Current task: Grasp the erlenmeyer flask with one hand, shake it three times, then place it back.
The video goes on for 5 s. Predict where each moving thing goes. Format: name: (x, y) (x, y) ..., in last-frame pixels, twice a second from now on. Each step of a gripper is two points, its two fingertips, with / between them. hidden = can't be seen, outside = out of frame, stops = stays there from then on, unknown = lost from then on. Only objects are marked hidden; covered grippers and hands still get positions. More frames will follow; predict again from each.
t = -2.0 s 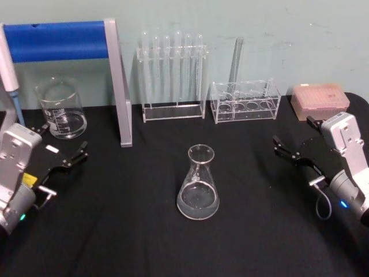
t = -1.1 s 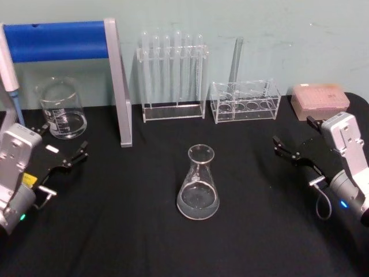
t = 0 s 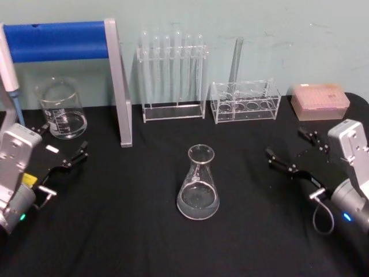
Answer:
glass erlenmeyer flask: (198, 184) (198, 184) (198, 184) (198, 184) (198, 184) (198, 184) (198, 184) (199, 182) (201, 172) (204, 162) (206, 151)
robot's right gripper: (270, 151)/(301, 131) (243, 171)/(271, 150) (218, 178)/(243, 153) (201, 175)/(226, 150) (188, 173)/(212, 148) (185, 171)/(210, 147) (187, 168)/(208, 148) (192, 164)/(203, 153) (195, 151)/(207, 141) (200, 130)/(213, 119) (200, 130)/(213, 119)

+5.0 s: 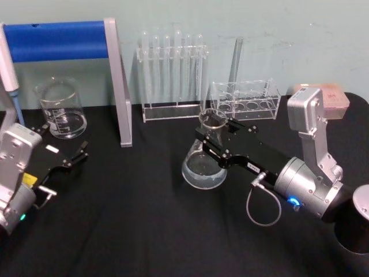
glass erlenmeyer flask: (206, 150) (186, 170) (165, 191) (174, 179) (217, 145) (235, 134) (233, 137) (211, 150) (190, 163) (227, 141) (258, 123)
robot's right gripper: (200, 130)/(213, 119) (182, 148)/(194, 136) (149, 181)/(161, 164) (155, 173)/(167, 158) (211, 121)/(226, 112) (251, 101)/(267, 96) (217, 120)/(232, 112) (175, 148)/(189, 137) (179, 144)/(193, 133) (224, 115)/(239, 108) (257, 101)/(273, 96)

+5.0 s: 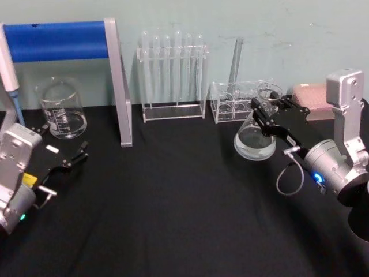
glass erlenmeyer flask: (258, 123) (244, 128) (197, 157) (182, 169) (216, 145) (248, 124) (259, 122) (234, 134) (218, 143) (210, 154) (207, 163)
robot's right gripper: (257, 101)/(273, 96) (242, 106)/(257, 100) (188, 137)/(202, 127) (171, 150)/(184, 138) (203, 125)/(217, 116) (247, 102)/(262, 96) (261, 97)/(276, 92) (224, 113)/(239, 106) (205, 124)/(220, 115) (204, 133)/(218, 124) (199, 144)/(213, 135)

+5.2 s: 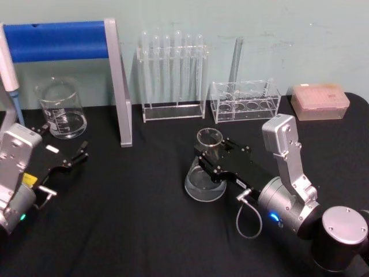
robot's right gripper: (199, 147)/(212, 138) (199, 151)/(212, 142) (199, 151)/(212, 142) (199, 151)/(212, 142) (198, 151)/(213, 142) (192, 156)/(220, 138) (191, 157)/(220, 137) (197, 163)/(226, 143) (212, 177)/(239, 155) (230, 165)/(259, 146) (251, 139)/(284, 124)

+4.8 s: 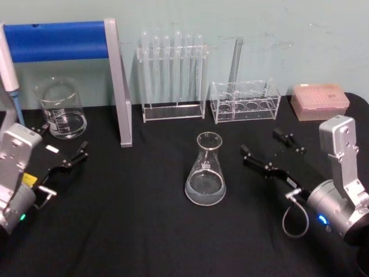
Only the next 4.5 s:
robot's right gripper: (245, 147)/(277, 131) (255, 131)/(289, 117) stops

